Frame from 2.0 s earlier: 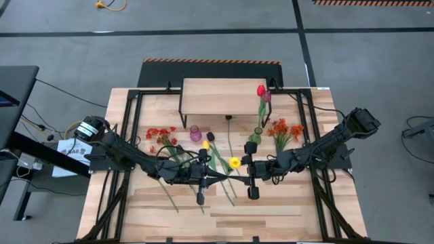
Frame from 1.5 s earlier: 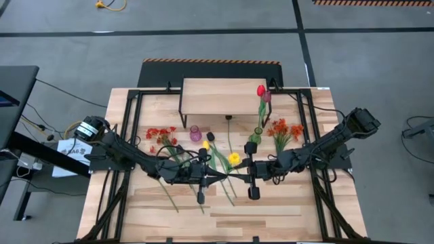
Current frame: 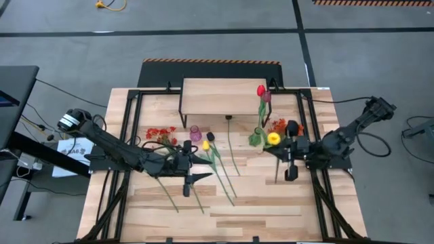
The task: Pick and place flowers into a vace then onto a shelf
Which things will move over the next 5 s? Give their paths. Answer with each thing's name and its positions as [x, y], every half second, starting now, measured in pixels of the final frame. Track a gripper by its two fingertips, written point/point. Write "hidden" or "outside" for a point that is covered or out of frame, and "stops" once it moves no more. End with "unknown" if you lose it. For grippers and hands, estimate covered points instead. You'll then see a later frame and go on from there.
yellow tulip: [269, 142] [267, 125] [265, 108] [263, 110] [262, 110] [257, 118] [250, 131] [252, 135] stops
robot's left gripper: [212, 163]/[212, 172] [184, 149]/[183, 158] [184, 150]/[183, 159] [184, 150]/[183, 159] [184, 151]/[183, 160] [184, 153]/[182, 162] [184, 153]/[182, 162] [184, 153]/[183, 162] [184, 153]/[183, 162] [189, 163]/[187, 172] [185, 163]/[183, 170]
robot's right gripper: [263, 148]/[263, 148] [268, 125]/[268, 125] [262, 116]/[262, 116] [259, 115]/[259, 115] [259, 117]/[259, 116] [258, 119]/[260, 117] [258, 133]/[262, 125] [258, 157]/[259, 148] [248, 177]/[248, 169] [242, 184]/[243, 177] [242, 184]/[243, 177]

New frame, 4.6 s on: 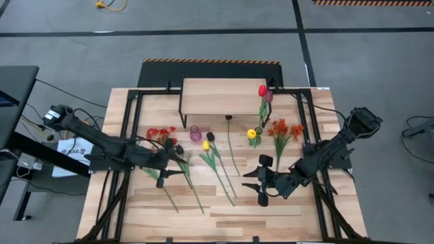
black tulip: [188, 174] [188, 174] [188, 174] [188, 174] [188, 174] [190, 174] [193, 174] [196, 166] [200, 163] [209, 166] [217, 172]
robot's left gripper: [187, 163]/[186, 171] [186, 162]/[184, 169] [189, 165]/[186, 171] [186, 164]/[183, 170] [186, 166]/[184, 170] [185, 170]/[185, 170] [189, 170]/[189, 170] [193, 161]/[193, 161] [196, 154]/[196, 154] [211, 165]/[211, 165] [215, 169]/[215, 169]
robot's right gripper: [242, 184]/[243, 177] [242, 184]/[243, 177] [243, 184]/[243, 177] [243, 184]/[244, 177] [243, 184]/[244, 177] [243, 184]/[244, 177] [243, 183]/[244, 177] [243, 184]/[244, 178] [239, 183]/[240, 176] [232, 167]/[233, 161] [229, 171]/[229, 163]

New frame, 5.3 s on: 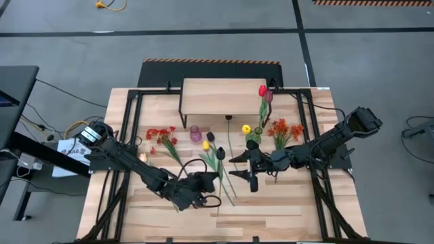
black tulip: [220, 176] [224, 174] [226, 175] [226, 176] [226, 176] [226, 176] [226, 176] [225, 177] [229, 176] [232, 178] [232, 178]
robot's left gripper: [220, 174]/[220, 174] [224, 171]/[224, 171] [225, 172]/[225, 172] [225, 172]/[225, 172] [226, 173]/[226, 173] [226, 173]/[226, 173] [225, 171]/[225, 171] [224, 173]/[224, 173] [228, 174]/[227, 174] stops

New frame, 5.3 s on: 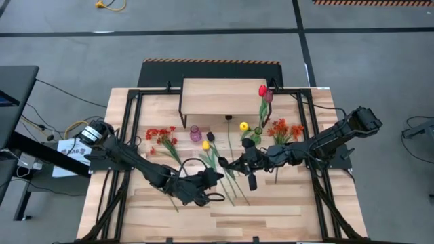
black tulip: [232, 176] [247, 170] [263, 163] [274, 131] [275, 109] [270, 109] [271, 108] [269, 110] [258, 114] [249, 116] [244, 113]
robot's left gripper: [223, 176]/[222, 176] [208, 199]/[206, 201] [195, 195]/[195, 196] [180, 165]/[180, 166] stops
robot's right gripper: [226, 166]/[226, 166] [234, 177]/[234, 177] [262, 163]/[262, 162] [282, 119]/[282, 119] [276, 102]/[276, 102] [273, 101]/[273, 101] [275, 101]/[275, 101] [273, 103]/[273, 103] [268, 110]/[272, 105] [266, 116]/[273, 108] [265, 119]/[271, 111]

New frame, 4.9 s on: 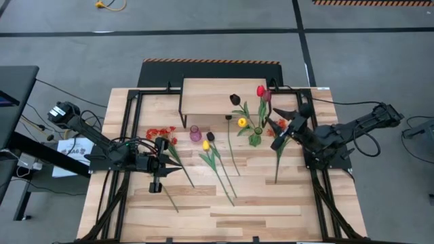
robot's right gripper: [266, 117]/[273, 109] [260, 128]/[264, 121] [254, 127]/[257, 121] [251, 124]/[255, 118] [250, 121]/[253, 116] [249, 121]/[252, 116] [248, 120]/[251, 115] [249, 119]/[251, 116] [250, 117]/[250, 117] [250, 117]/[250, 117] [252, 114]/[252, 114]

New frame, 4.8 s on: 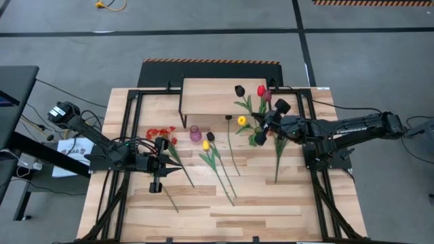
yellow tulip: [247, 126] [247, 127] [247, 127] [247, 127] [247, 128] [251, 134] stops
black tulip: [248, 106] [248, 107] [249, 109] [250, 111] [252, 114] [252, 115] [252, 115] [253, 116] stops
robot's right gripper: [252, 114]/[252, 114] [253, 115]/[253, 115] [255, 118]/[255, 118] [256, 120]/[256, 120] [256, 123]/[256, 123] [256, 124]/[256, 124] [256, 124]/[256, 124] [256, 126]/[257, 123] [256, 130]/[258, 126] [264, 136]/[265, 132] [271, 159]/[273, 155]

